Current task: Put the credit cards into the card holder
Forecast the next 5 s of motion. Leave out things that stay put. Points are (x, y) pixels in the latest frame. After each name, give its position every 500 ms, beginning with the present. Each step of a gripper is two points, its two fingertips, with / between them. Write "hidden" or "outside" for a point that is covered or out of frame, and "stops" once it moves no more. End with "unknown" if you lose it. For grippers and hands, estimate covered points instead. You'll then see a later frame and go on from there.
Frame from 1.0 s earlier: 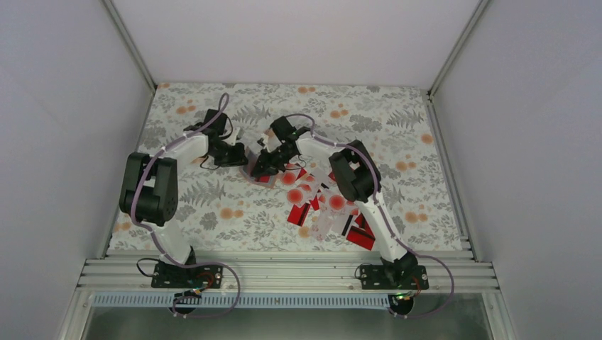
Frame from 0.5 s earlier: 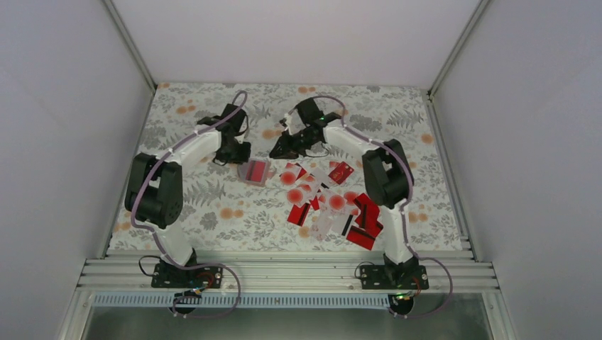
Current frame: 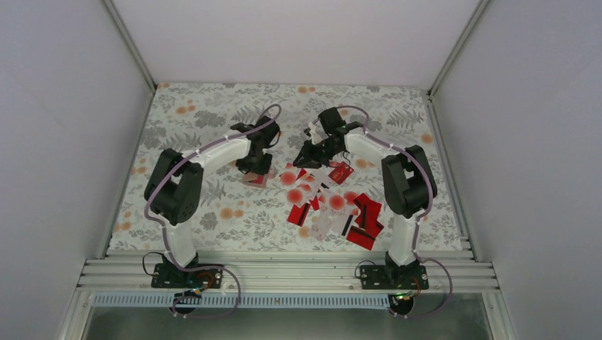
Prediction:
robot's left gripper: (251, 169)/(260, 171) (262, 158)/(276, 159) (231, 165)/(238, 163) (245, 171)/(250, 170) (254, 173)/(258, 173) stops
robot's right gripper: (294, 164)/(297, 166) (296, 165)/(299, 167) (293, 165)/(296, 167) (286, 170)/(289, 171) (279, 173)/(282, 174) (274, 175)/(277, 176) (272, 174)/(274, 175) (269, 173)/(272, 174) (266, 171)/(269, 172) stops

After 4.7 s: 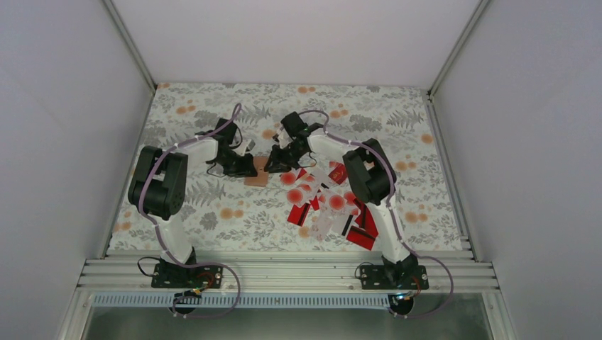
robot's left gripper: (255, 175)/(257, 175) (255, 175)/(257, 175) (255, 175)/(257, 175) (255, 176)/(256, 176) (256, 176)/(256, 176) (256, 176)/(257, 176) (256, 176)/(257, 176) (254, 174)/(257, 174) (213, 115)/(243, 117) (172, 133)/(208, 135) (174, 164)/(206, 164)
robot's right gripper: (265, 170)/(269, 172) (263, 171)/(269, 173) (262, 171)/(268, 173) (262, 171)/(268, 174) (261, 171)/(268, 174) (261, 171)/(268, 174) (261, 172)/(267, 174) (255, 165)/(267, 164) (285, 110)/(317, 104) (359, 123)/(394, 123) (366, 161)/(397, 161)

